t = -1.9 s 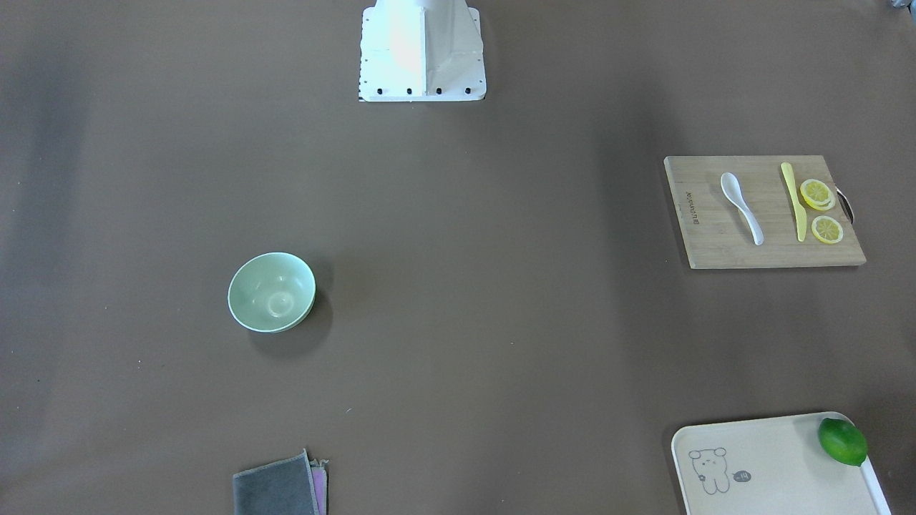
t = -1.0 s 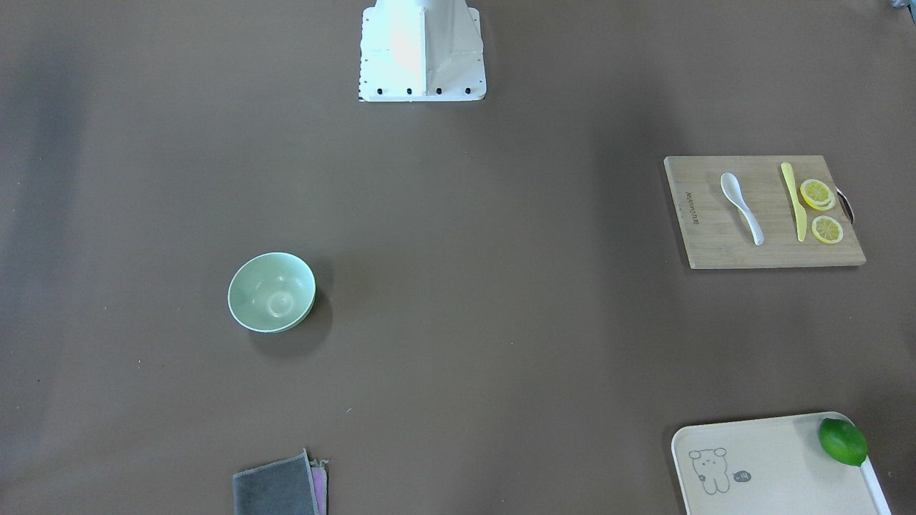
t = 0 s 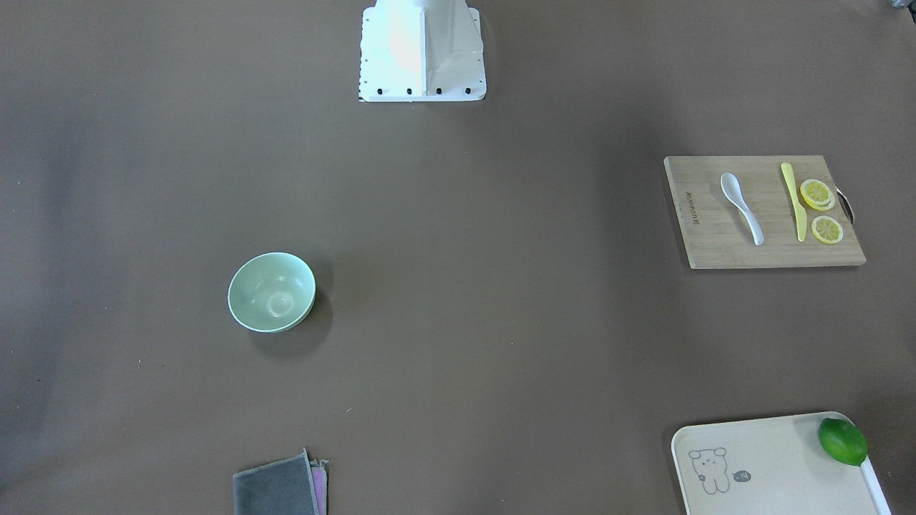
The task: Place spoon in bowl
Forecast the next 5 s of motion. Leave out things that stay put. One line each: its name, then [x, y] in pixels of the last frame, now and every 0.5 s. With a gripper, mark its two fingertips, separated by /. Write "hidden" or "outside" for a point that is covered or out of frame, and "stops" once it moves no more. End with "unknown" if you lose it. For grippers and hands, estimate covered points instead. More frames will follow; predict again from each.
pale green bowl: [272, 292] [272, 292] [274, 291] [294, 284] [315, 276] [363, 260] [426, 240] [445, 235] stops
robot's left gripper: outside outside outside/[898, 207] outside/[897, 207] outside/[896, 207] outside/[895, 207] outside/[893, 207] outside/[876, 210] [836, 223]/[792, 222] [787, 219]/[749, 225] [758, 215]/[729, 221]
robot's right gripper: outside [124, 263]/[61, 266] [230, 279]/[176, 274] [259, 277]/[215, 270] [267, 275]/[258, 273] [343, 258]/[341, 258] [414, 230]/[411, 230] [426, 241]/[393, 235] [328, 268]/[271, 265] [167, 276]/[102, 282] [103, 272]/[35, 281]

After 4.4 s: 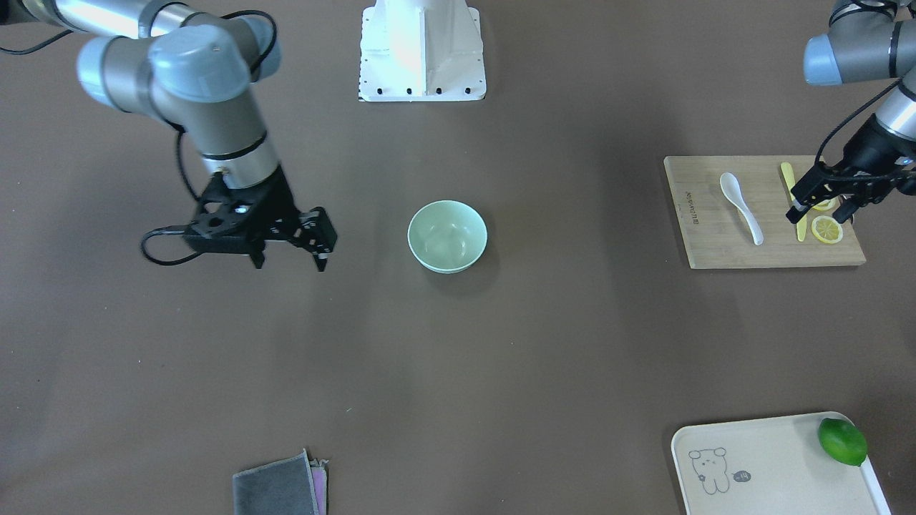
white spoon: [740, 205] [731, 206] [723, 208] [714, 210] [617, 220] [520, 230] [450, 240] [452, 247] [454, 255] stops
robot's left gripper: [798, 220]/[758, 226] [763, 215]/[730, 221] [752, 218]/[737, 221] [721, 226]/[714, 226] [593, 246]/[586, 247] [478, 245]/[471, 246] [467, 244]/[443, 248] [579, 238]/[532, 242] [765, 235]/[712, 229] outside/[904, 179] outside
robot's right gripper: [207, 276]/[143, 281] [109, 272]/[41, 281] [100, 272]/[32, 281] [97, 272]/[29, 281] [78, 269]/[10, 276] [33, 260]/outside [21, 253]/outside outside outside outside outside

